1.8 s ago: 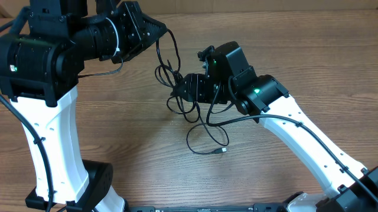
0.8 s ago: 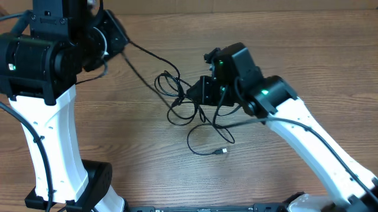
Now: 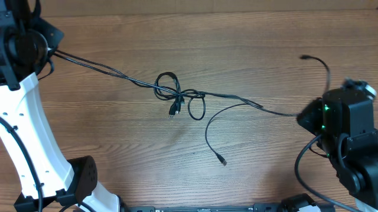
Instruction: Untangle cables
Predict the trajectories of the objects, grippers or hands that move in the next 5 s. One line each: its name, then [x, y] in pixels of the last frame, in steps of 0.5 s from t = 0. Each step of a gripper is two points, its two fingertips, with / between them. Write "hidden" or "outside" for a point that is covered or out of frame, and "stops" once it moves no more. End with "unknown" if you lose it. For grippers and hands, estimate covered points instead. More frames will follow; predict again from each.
black cable with silver plugs: [139, 84] [67, 96] [80, 67] [112, 54] [105, 66] [88, 53] [81, 47] [80, 46] [70, 43] [66, 42] [64, 42]
black cable with USB-A plug: [221, 117] [245, 122] [251, 121] [249, 119] [249, 119] [249, 119] [249, 119] [249, 119] [249, 119] [249, 120] [253, 120]
black cable with small black plugs: [260, 100] [277, 117] [273, 118] [265, 114] [265, 114] [265, 114] [265, 114] [265, 114] [265, 114] [257, 114] [257, 119]
robot's left gripper: [41, 49]/[41, 48] outside outside [60, 1]/[60, 1] outside outside outside outside [12, 32]/[25, 16] [56, 46]/[71, 29] [80, 58]/[98, 43]
robot's right gripper: [316, 107]/[316, 107] [346, 114]/[346, 114] [294, 91]/[294, 91] [272, 92]/[272, 92] [271, 94]/[271, 94] [271, 95]/[271, 95] [271, 94]/[271, 94] [271, 96]/[271, 96] [271, 95]/[271, 95] [268, 93]/[271, 96] [237, 94]/[256, 104]

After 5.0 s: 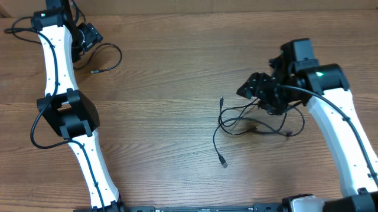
black cable with silver plugs: [64, 42] [64, 42] [61, 40] [53, 35] [57, 38] stops
black cable with small black plugs: [257, 118] [256, 126] stops
robot's left gripper: [81, 58]/[98, 43] [76, 60]/[96, 51] [88, 58]/[90, 57] [66, 33]/[66, 32] [66, 44]/[80, 27] [118, 32]/[124, 17] [184, 62]/[202, 60] [221, 87]/[242, 96] [229, 100]/[246, 108] [237, 115]/[246, 118] [239, 112]/[239, 112]
robot's right gripper: [239, 94]/[257, 104] [213, 95]/[237, 103] [208, 97]/[233, 104] [208, 97]/[233, 104] [207, 97]/[233, 104] [226, 89]/[253, 101] [293, 88]/[313, 113] [299, 88]/[318, 114] stops

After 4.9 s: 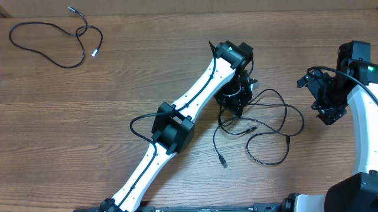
black cable with USB-A plug: [253, 120] [250, 108] [233, 87] [224, 71] [220, 50] [210, 50] [124, 31] [92, 40] [82, 46] [57, 76] [51, 94]
black cable with small black plugs: [256, 127] [253, 121] [228, 105] [211, 102] stops
robot's left gripper: [240, 115]/[240, 115] [238, 69]/[238, 69] [214, 23]/[214, 23] outside outside outside outside outside outside outside outside

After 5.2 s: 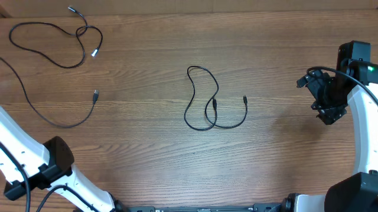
robot's left gripper: outside outside outside outside outside [3, 91]/[3, 91] [14, 100]/[14, 100] [29, 97]/[29, 97] [37, 106]/[37, 105] [49, 111]/[50, 104] [45, 113]/[47, 100]

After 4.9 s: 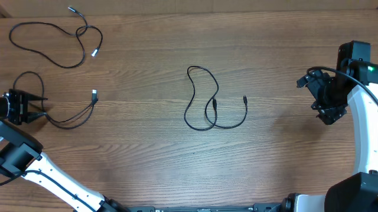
black cable with USB-A plug: [54, 105] [54, 105] [54, 105] [54, 105] [52, 104] [51, 98] [50, 96] [51, 94] [53, 92] stops
robot's left gripper: [47, 112]/[48, 99] [30, 126]/[37, 115] [39, 112]/[47, 102] [38, 118]/[47, 109] [42, 113]/[42, 113] [44, 103]/[44, 103] [44, 100]/[44, 100] [36, 98]/[33, 86] [35, 93]/[34, 84] [56, 78]/[66, 64] [74, 84]/[86, 81]

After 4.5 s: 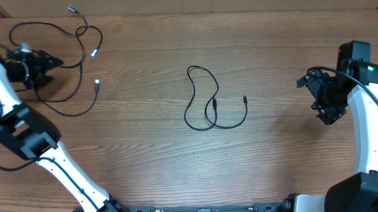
black cable with USB-A plug: [54, 90] [53, 91] [52, 93] [51, 94] [52, 96] [53, 97] [53, 99] [53, 102] stops
robot's left gripper: [56, 78]/[66, 64] [74, 84]/[86, 81] [74, 83]/[83, 81] [79, 85]/[86, 84] [84, 88]/[84, 88] [80, 97]/[80, 96] [70, 103]/[70, 103] [65, 109]/[71, 98] [42, 116]/[50, 95] [36, 126]/[48, 101] [43, 129]/[56, 105]

